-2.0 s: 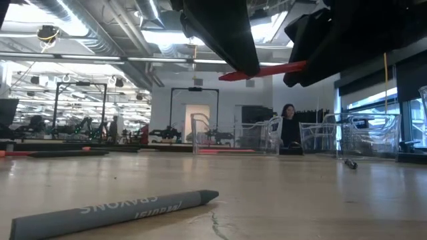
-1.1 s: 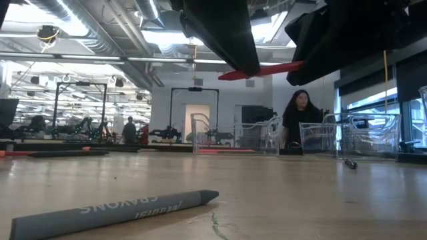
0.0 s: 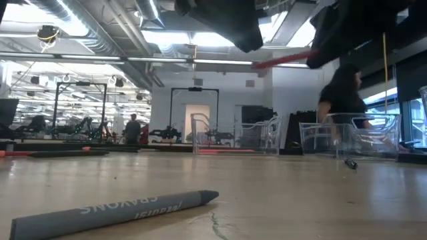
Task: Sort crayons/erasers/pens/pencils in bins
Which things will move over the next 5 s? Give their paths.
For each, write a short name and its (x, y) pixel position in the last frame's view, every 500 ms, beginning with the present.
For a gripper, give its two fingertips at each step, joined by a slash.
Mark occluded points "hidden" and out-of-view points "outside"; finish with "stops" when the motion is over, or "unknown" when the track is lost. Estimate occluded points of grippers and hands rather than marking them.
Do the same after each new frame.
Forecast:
red crayon: (288, 59) (315, 55) (334, 63) (341, 91) (340, 114) (333, 132) (332, 138) (341, 153) (342, 157) stops
robot's left gripper: (249, 48)/(255, 46) (241, 9)/(247, 7) (240, 4)/(246, 2) (240, 5)/(246, 2) (241, 13)/(248, 11) (241, 13)/(248, 11) (241, 13)/(248, 11) (241, 13)/(248, 12) (242, 15)/(249, 13) (194, 36)/(200, 35) (157, 67)/(161, 68)
robot's right gripper: (313, 65)/(310, 66) (317, 46)/(318, 47) (346, 69)/(348, 68) (353, 89)/(356, 89) (348, 111)/(350, 110) (339, 131)/(341, 130) (337, 137)/(339, 136) (334, 137)/(340, 135) (324, 125)/(330, 123) (319, 86)/(324, 86) (318, 57)/(319, 60)

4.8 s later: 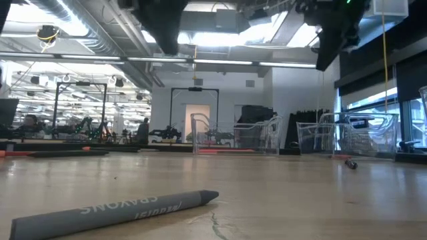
black pen: (69, 154) (69, 154) (69, 154) (69, 154) (69, 154) (69, 154) (69, 154) (69, 154) (69, 154) (71, 153) (90, 147)
robot's left gripper: (167, 55)/(172, 55) (142, 86)/(145, 88) (128, 114)/(131, 116) (117, 137)/(120, 138) (122, 138)/(126, 139) (110, 150)/(113, 152) (111, 150)/(115, 152) (109, 152)/(113, 154) (105, 155)/(107, 156) (105, 156)/(105, 156) (128, 148)/(128, 148)
robot's right gripper: (318, 68)/(321, 69) (330, 40)/(329, 44) (342, 21)/(339, 27) (340, 21)/(338, 28) (333, 21)/(332, 27) stops

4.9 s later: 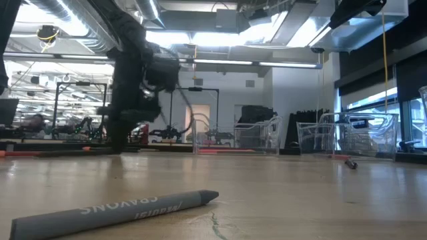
black pen: (77, 153) (142, 124) (184, 90) (213, 58) (212, 36) (214, 20) (228, 9) (244, 11) (261, 18) (272, 24) (271, 25)
robot's left gripper: (120, 152)/(120, 152) (177, 115)/(177, 115) (220, 57)/(220, 57) (238, 33)/(238, 33) outside outside outside outside outside outside outside
robot's right gripper: (333, 21)/(331, 27) (333, 21)/(331, 27) (332, 21)/(330, 26) (312, 18)/(311, 25) (277, 27)/(278, 33) (266, 18)/(263, 26) (267, 16)/(261, 28) (266, 12)/(260, 26) (266, 12)/(260, 26) (267, 12)/(260, 24) (265, 15)/(262, 21)

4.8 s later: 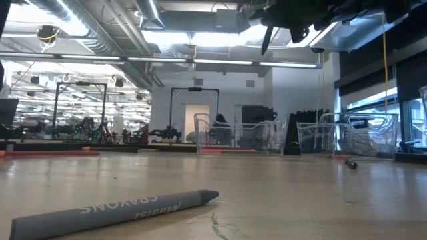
black pen: (271, 25) (271, 25) (271, 25) (276, 25) (311, 24) hidden hidden hidden hidden hidden hidden
robot's right gripper: (266, 14)/(261, 22) (265, 16)/(262, 20) (264, 17)/(263, 20) (266, 17)/(264, 20) (301, 28)/(300, 31) (387, 19)/(386, 25) outside outside outside outside outside

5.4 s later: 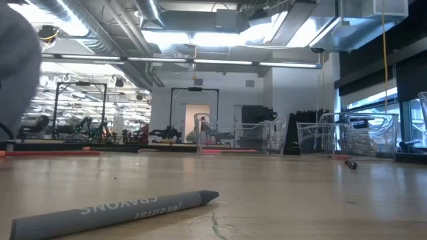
red pencil with orange eraser cap: (45, 153) (45, 153) (45, 153) (45, 153) (45, 153) (45, 153) (45, 153) (45, 153) (46, 154) (47, 154) (56, 153)
robot's left gripper: outside outside (135, 39)/(139, 38) (99, 85)/(103, 86) (84, 117)/(89, 119) (78, 137)/(83, 139) (75, 147)/(80, 150) (69, 153)/(74, 155) (67, 156)/(71, 157) (72, 157)/(73, 157) (74, 156)/(74, 156)
robot's right gripper: outside outside (410, 24)/(408, 34) (405, 19)/(402, 29) (405, 17)/(401, 28) stops

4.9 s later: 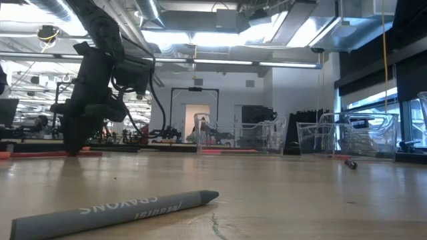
red pencil with orange eraser cap: (47, 155) (91, 146) (134, 137) (197, 90) (230, 53) (235, 44) (240, 35) (244, 27) stops
robot's left gripper: (72, 157)/(72, 157) (102, 152)/(102, 152) (157, 129)/(157, 129) (211, 79)/(211, 79) (239, 37)/(239, 37) outside outside outside outside outside outside
robot's right gripper: (403, 18)/(398, 28) (403, 18)/(398, 28) (387, 21)/(384, 30) (359, 23)/(355, 30) (332, 14)/(326, 22) (308, 32)/(303, 41) (264, 42)/(261, 55) (242, 59)/(241, 70) (233, 55)/(232, 66) (232, 53)/(230, 64) (231, 54)/(230, 63)

